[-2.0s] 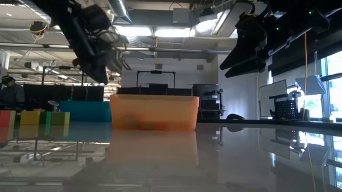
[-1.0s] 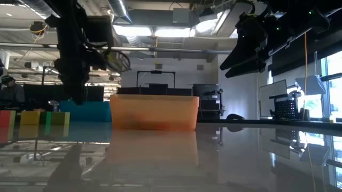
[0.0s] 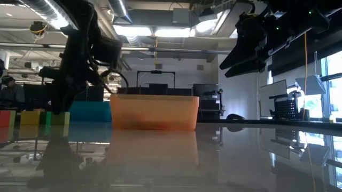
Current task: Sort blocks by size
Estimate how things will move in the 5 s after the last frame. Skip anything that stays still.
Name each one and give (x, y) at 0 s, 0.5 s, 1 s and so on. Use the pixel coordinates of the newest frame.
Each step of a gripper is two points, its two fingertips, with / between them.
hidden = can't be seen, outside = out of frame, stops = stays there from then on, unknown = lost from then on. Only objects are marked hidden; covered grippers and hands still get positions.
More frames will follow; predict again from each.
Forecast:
olive green block: (60, 118) (76, 111) (92, 103) (156, 69) (159, 86) hidden hidden hidden hidden hidden hidden
yellow block: (30, 118) (30, 118) (30, 118) (30, 118) (30, 118) (30, 118) (30, 118) (30, 118) (29, 117) (23, 114) (19, 117)
robot's left gripper: (63, 113)/(57, 113) (61, 121)/(56, 122) (92, 107)/(90, 108) (159, 69)/(161, 70) (161, 86)/(165, 86) (157, 77)/(163, 77) (125, 63)/(126, 61) (69, 77)/(70, 77) (32, 101)/(35, 105) (39, 110)/(44, 114) (44, 112)/(50, 115)
robot's right gripper: (221, 68)/(226, 76) (221, 68)/(226, 76) (221, 67)/(225, 75) (220, 68)/(225, 75) (219, 72)/(224, 78) (217, 77)/(222, 83) stops

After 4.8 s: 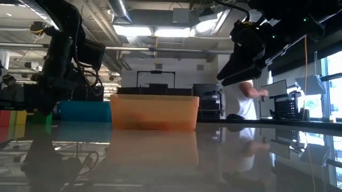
dark green block: (43, 118) (44, 118) (46, 118) (56, 113) (67, 109) (89, 101) (131, 87) (153, 89) (157, 93) hidden hidden
robot's left gripper: (41, 111)/(46, 114) (39, 111)/(45, 114) (46, 112)/(55, 115) (39, 119)/(48, 123) (44, 120)/(48, 122) (103, 97)/(107, 97) (141, 78)/(145, 76) (156, 94)/(161, 93) (158, 94)/(163, 93) (159, 92)/(167, 90) (158, 90)/(165, 88)

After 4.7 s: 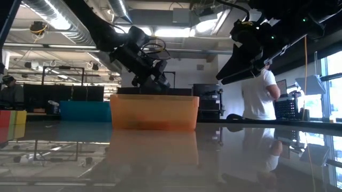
red block: (4, 118) (4, 118) (4, 118) (4, 118) (7, 119) (19, 119) (33, 120) (35, 120) (37, 119) (100, 79) hidden
robot's left gripper: (161, 89)/(169, 86) (151, 79)/(156, 76) (87, 69)/(92, 64) (31, 94)/(38, 92) outside/(4, 108) (29, 111)/(31, 102) (48, 106)/(35, 105) (44, 118)/(26, 117) (42, 122)/(34, 121) (96, 83)/(94, 80) (150, 64)/(154, 62)

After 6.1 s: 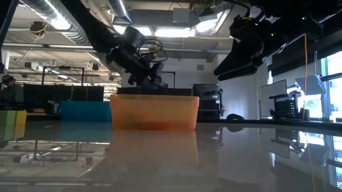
yellow block: (19, 117) (19, 117) (19, 117) (19, 117) (17, 118) (37, 118) (51, 118) (56, 118) stops
robot's left gripper: (158, 88)/(165, 86) (135, 67)/(140, 63) (64, 79)/(71, 79) (31, 96)/(32, 99) (14, 107)/(14, 108) (35, 110)/(35, 110) (60, 102)/(60, 102) (67, 85)/(66, 85) (59, 102)/(53, 104) (56, 112)/(48, 115) (62, 115)/(56, 118)

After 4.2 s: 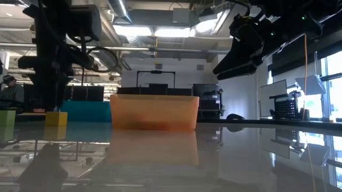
yellow block: (56, 118) (56, 118) (57, 118) (57, 119) (57, 119) (61, 116) (90, 99) (132, 83) (155, 89) hidden hidden
robot's left gripper: (59, 105)/(53, 107) (55, 114)/(48, 117) (63, 115)/(58, 118) (62, 122)/(57, 125) (62, 123)/(56, 126) (60, 123)/(56, 125) (94, 102)/(92, 103) (144, 73)/(146, 73) (157, 87)/(161, 87) (156, 95)/(161, 95) (148, 80)/(154, 80)
robot's right gripper: (214, 72)/(218, 78) (214, 72)/(218, 78) (214, 72)/(218, 78) (215, 73)/(218, 79) (215, 73)/(218, 79) (215, 73)/(218, 79) (215, 73)/(218, 79) (215, 74)/(219, 79) (214, 79)/(218, 84) (212, 76)/(215, 81) (212, 77)/(216, 82)

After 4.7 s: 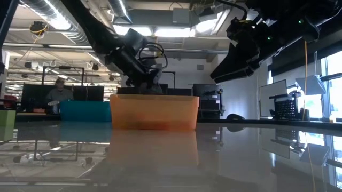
light green block: (7, 118) (7, 118) (7, 118) (7, 118) (7, 118) (7, 118) (14, 118) (34, 113) (94, 93) hidden hidden
robot's left gripper: (155, 93)/(161, 93) (141, 71)/(144, 70) (97, 80)/(97, 78) (42, 84)/(40, 82) (21, 99)/(17, 103) (10, 111)/(0, 115) outside (27, 117)/(20, 119) (91, 99)/(90, 100) (145, 85)/(148, 85) (156, 97)/(160, 97)

